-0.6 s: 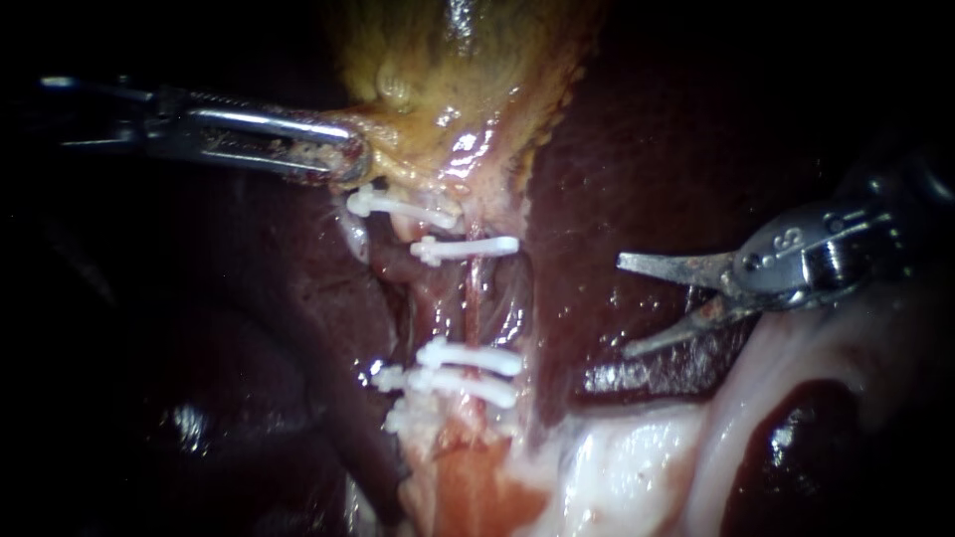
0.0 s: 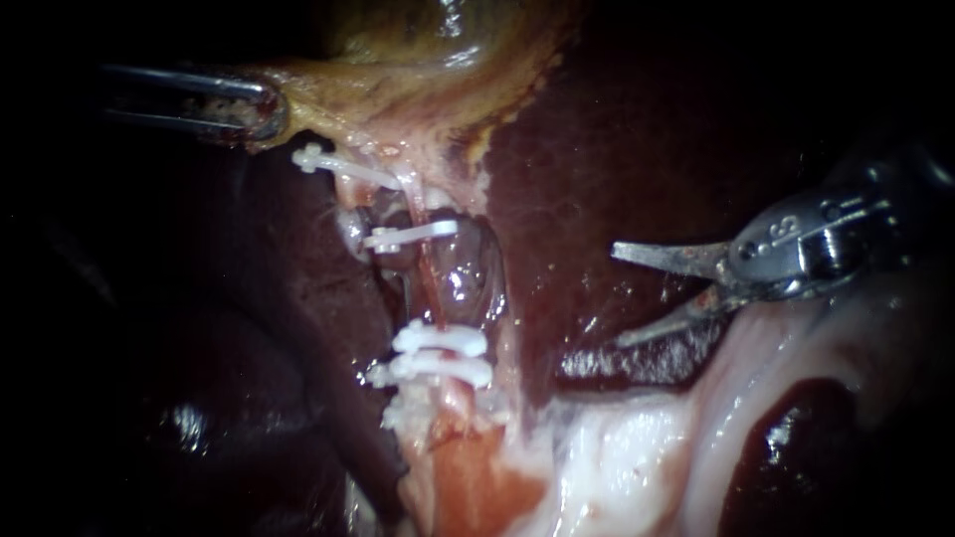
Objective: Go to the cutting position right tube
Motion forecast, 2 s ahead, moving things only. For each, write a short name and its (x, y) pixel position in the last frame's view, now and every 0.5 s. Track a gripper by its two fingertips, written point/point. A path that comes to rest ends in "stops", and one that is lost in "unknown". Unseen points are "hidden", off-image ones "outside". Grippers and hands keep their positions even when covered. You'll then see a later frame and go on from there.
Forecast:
right gripper: (613, 249)/(618, 342) (510, 227)/(506, 315) (424, 248)/(403, 313) (367, 257)/(351, 318) (319, 263)/(319, 328)

